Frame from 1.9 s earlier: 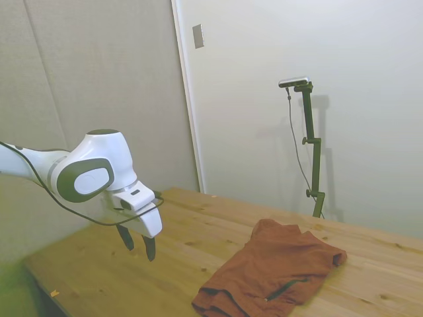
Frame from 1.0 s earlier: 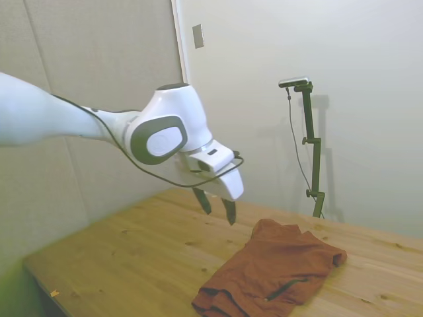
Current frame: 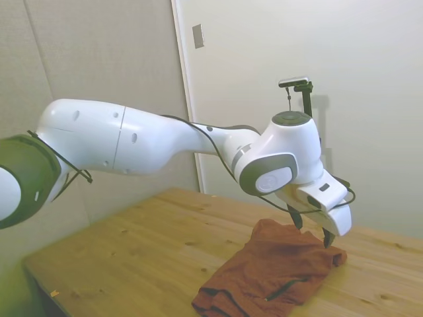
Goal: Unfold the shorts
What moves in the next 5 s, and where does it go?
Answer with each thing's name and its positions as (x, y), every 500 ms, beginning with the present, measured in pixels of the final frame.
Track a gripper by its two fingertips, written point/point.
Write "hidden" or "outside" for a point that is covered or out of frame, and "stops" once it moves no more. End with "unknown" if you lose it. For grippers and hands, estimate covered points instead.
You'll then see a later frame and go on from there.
rust-brown shorts: (266, 271) (266, 271) (266, 271) (266, 271) (266, 271) (267, 269) (264, 265) (262, 262) (260, 262) stops
gripper: (330, 245)/(305, 228) (342, 256)/(317, 237) (342, 263)/(318, 243) (333, 259)/(318, 246) (327, 255)/(321, 249) (318, 236)/(318, 236) (274, 204)/(274, 204) (231, 188)/(231, 188) (208, 189)/(208, 189) (197, 206)/(197, 206) (187, 212)/(184, 211)

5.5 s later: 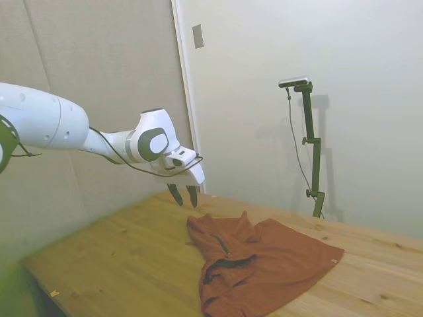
rust-brown shorts: (258, 263) (258, 263) (258, 263) (258, 263) (258, 263) (258, 263) (258, 263) (256, 263) (253, 263) (243, 264) (231, 265)
gripper: (196, 205)/(184, 203) (223, 213)/(202, 212) (247, 226)/(223, 226) (267, 245)/(239, 242) (265, 256)/(237, 251) (260, 260)/(233, 254) (253, 263)/(234, 259) (241, 253)/(236, 252) (196, 232)/(196, 232) (154, 244)/(154, 244) (144, 264)/(144, 264)

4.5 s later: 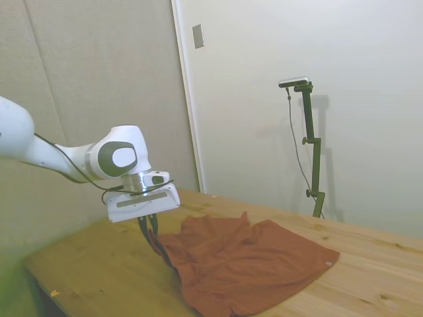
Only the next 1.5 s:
rust-brown shorts: (243, 264) (231, 265) stops
gripper: (154, 244)/(154, 244) (144, 264)/(144, 264) (146, 266)/(146, 266) (147, 264)/(137, 267)

